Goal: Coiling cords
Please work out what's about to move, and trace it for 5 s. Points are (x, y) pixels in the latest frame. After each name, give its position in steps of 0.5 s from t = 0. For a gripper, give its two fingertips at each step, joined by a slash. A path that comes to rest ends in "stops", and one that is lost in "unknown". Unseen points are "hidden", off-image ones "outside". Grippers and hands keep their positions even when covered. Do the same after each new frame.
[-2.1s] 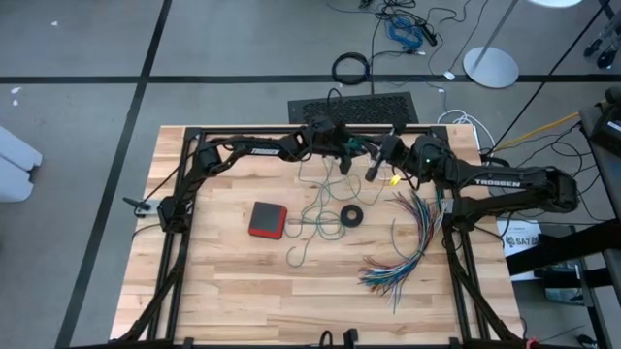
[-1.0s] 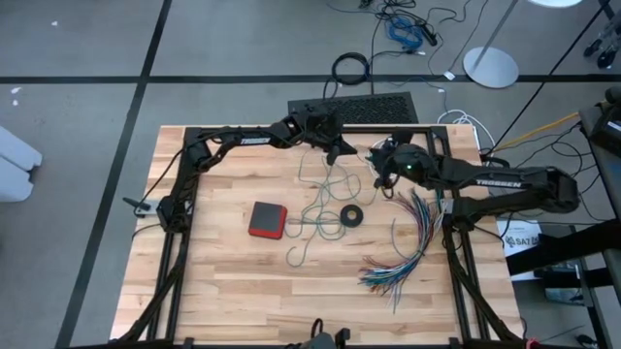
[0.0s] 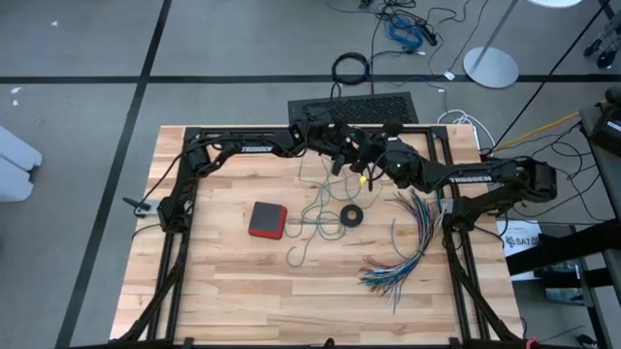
green cord: (328, 202) (327, 197) (325, 194) (323, 190) (322, 191) (323, 194) stops
robot's left gripper: (368, 161)/(368, 161) (372, 144)/(372, 144) (369, 131)/(369, 131) (347, 111)/(347, 111) (335, 121)/(335, 121) (327, 135)/(327, 137) (323, 147)/(322, 149) (335, 162)/(335, 165) (347, 164)/(346, 172) (355, 165)/(354, 173) (355, 169)/(354, 177)
robot's right gripper: (357, 129)/(357, 129) (359, 118)/(359, 118) (355, 108)/(355, 108) (348, 94)/(348, 94) (341, 98)/(341, 98) (353, 115)/(353, 115) (347, 127)/(347, 127) (345, 126)/(345, 126) (343, 130)/(343, 130) stops

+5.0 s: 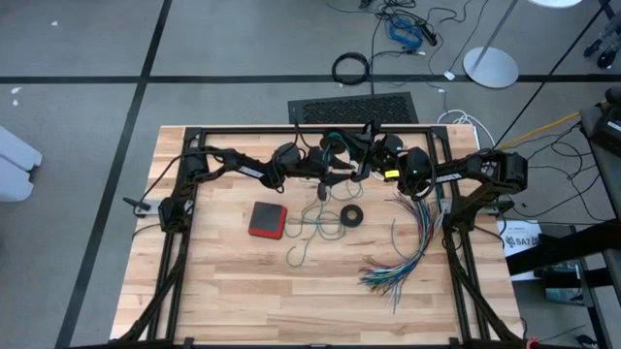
robot's left gripper: (355, 169)/(354, 177) (356, 168)/(355, 175) (356, 176)/(355, 182) (354, 181)/(353, 185) (353, 174)/(352, 177) (350, 174)/(349, 177) (347, 170)/(345, 175) (347, 170)/(346, 175) (343, 169)/(340, 176) (344, 174)/(339, 183) (347, 172)/(343, 181)
robot's right gripper: (342, 131)/(342, 131) (341, 132)/(341, 132) (340, 136)/(340, 136) (336, 141)/(336, 141) (330, 146)/(330, 146) stops

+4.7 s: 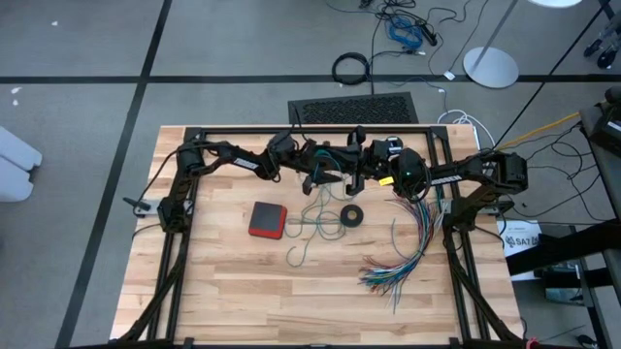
robot's left gripper: (346, 172)/(342, 181) (349, 172)/(345, 181) (347, 172)/(345, 177) (344, 181)/(339, 190) (349, 177)/(344, 186) (347, 173)/(347, 174) (342, 161)/(342, 161) (339, 171)/(335, 177) (344, 180)/(339, 188) (347, 180)/(345, 184) (346, 180)/(346, 180)

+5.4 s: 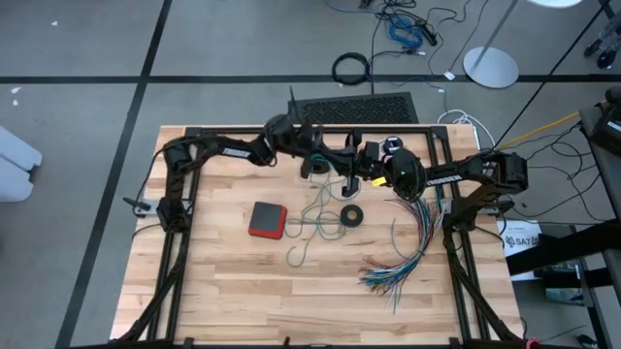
robot's left gripper: (341, 159)/(341, 159) (325, 138)/(325, 138) (319, 136)/(319, 136) (318, 134)/(318, 134) (320, 140)/(320, 140) (328, 157)/(328, 157) (339, 154)/(339, 154) (346, 157)/(346, 157) (346, 157)/(346, 157) (345, 157)/(345, 157) (338, 156)/(338, 156)
robot's right gripper: (323, 151)/(323, 151) (326, 146)/(326, 146) (335, 141)/(335, 141) (342, 142)/(342, 142) (348, 139)/(348, 139) (345, 137)/(345, 137) (344, 129)/(344, 129) (342, 125)/(342, 125) (340, 124)/(340, 124) (338, 129)/(338, 129) (337, 132)/(337, 132)

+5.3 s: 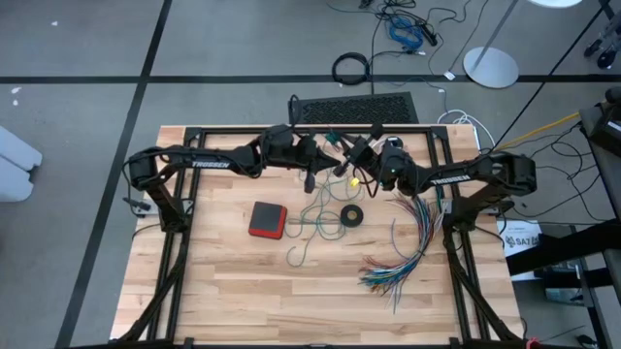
robot's left gripper: (340, 164)/(340, 164) (328, 161)/(327, 167) (331, 172)/(329, 179) (338, 168)/(335, 177) (342, 162)/(340, 175) (344, 160)/(344, 171) (346, 163)/(343, 174) (346, 165)/(344, 173) (345, 166)/(344, 172) (343, 164)/(343, 164) (330, 141)/(330, 141)
robot's right gripper: (336, 131)/(336, 131) (335, 130)/(335, 130) (332, 131)/(332, 131) (330, 133)/(330, 133) (331, 133)/(331, 133) (331, 133)/(331, 133) (330, 135)/(330, 135) (330, 135)/(330, 135) (330, 135)/(330, 135) (329, 136)/(329, 136) (327, 141)/(327, 141)

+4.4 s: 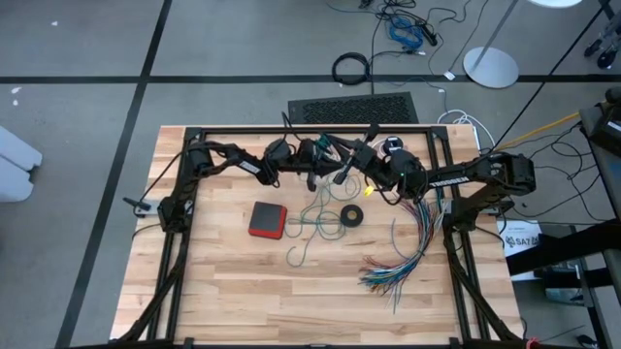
robot's left gripper: (344, 166)/(344, 167) (332, 143)/(332, 143) (319, 131)/(319, 131) (317, 130)/(317, 130) (324, 146)/(324, 146) (337, 172)/(337, 172) (350, 169)/(350, 169) (349, 167)/(349, 167) (340, 151)/(340, 151) (334, 148)/(334, 148) (334, 149)/(334, 149)
robot's right gripper: (329, 135)/(329, 135) (327, 141)/(327, 141) (332, 143)/(332, 143) (337, 147)/(337, 147) (346, 141)/(346, 141) (345, 136)/(345, 136) (343, 137)/(343, 137) (339, 136)/(339, 136) (333, 148)/(333, 148) (346, 150)/(346, 150) (348, 150)/(348, 150)

